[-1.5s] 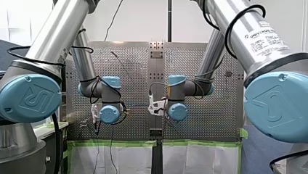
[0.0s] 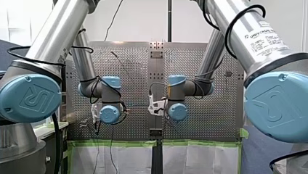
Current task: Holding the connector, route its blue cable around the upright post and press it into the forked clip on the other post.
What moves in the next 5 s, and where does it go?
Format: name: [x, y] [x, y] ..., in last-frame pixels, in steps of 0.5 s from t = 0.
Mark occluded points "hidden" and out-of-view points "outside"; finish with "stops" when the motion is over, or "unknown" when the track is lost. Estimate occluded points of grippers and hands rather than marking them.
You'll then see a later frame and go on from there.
robot's right gripper: [165, 103] [165, 103] [165, 103] [165, 103] [165, 103] [165, 103] [165, 103] [165, 103] [165, 103] [162, 112] [162, 115]

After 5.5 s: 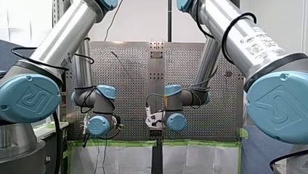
blue cable with connector: [110, 134] [106, 130] [102, 126] [100, 120] [106, 109] [106, 102] [103, 96] [102, 91] [102, 88] [100, 87] [98, 86]
robot's left gripper: [117, 122] [117, 118] [107, 115] [106, 105] [112, 90] [112, 75] [107, 61] [104, 51] [102, 45] [99, 45] [96, 46]
robot's right gripper: [162, 115] [160, 117] [161, 109] [164, 98] [160, 75] [157, 65] [152, 58] [148, 49] [149, 41] [148, 44] [147, 38]

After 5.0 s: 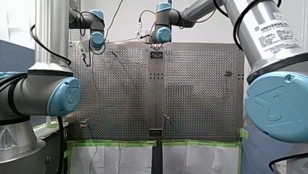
blue cable with connector: [98, 86] [100, 87] [101, 89] [102, 91] [104, 93] [105, 96] [110, 97] [113, 100] [116, 102] [118, 102] [121, 101]
robot's left gripper: [96, 46] [98, 41] [100, 40] [100, 46] [100, 53] [102, 59] [105, 60] [106, 66] [106, 69] stops
robot's right gripper: [147, 38] [146, 48] [148, 52] [148, 55] [150, 60] [151, 63] [152, 70] [153, 76] [160, 77] [169, 82] [182, 86]

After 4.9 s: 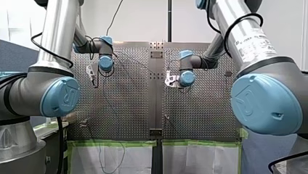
blue cable with connector: [120, 101] [123, 100] [125, 99] [127, 100] [128, 101] [130, 102] stops
robot's right gripper: [179, 84] [189, 93] [201, 98] [203, 106] [209, 127] [211, 134] [205, 138] [198, 137] [193, 131] [193, 131] [195, 137]

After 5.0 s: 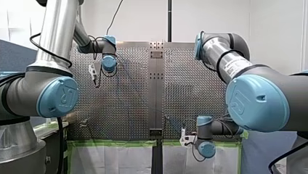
robot's left gripper: [109, 69] [109, 69] [109, 69] [109, 69] [109, 69] [110, 69] [111, 69] [109, 72] [106, 72] [101, 62] [102, 43]
robot's right gripper: [195, 137] [196, 150] [197, 156] [196, 146] [195, 134] [193, 126] [195, 131] stops

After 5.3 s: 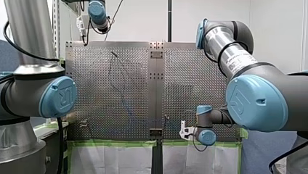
robot's left gripper: [103, 28] [109, 21] [112, 35] [112, 42] [112, 44] [109, 44] [106, 44] [107, 44] [108, 43] [113, 42] [117, 48]

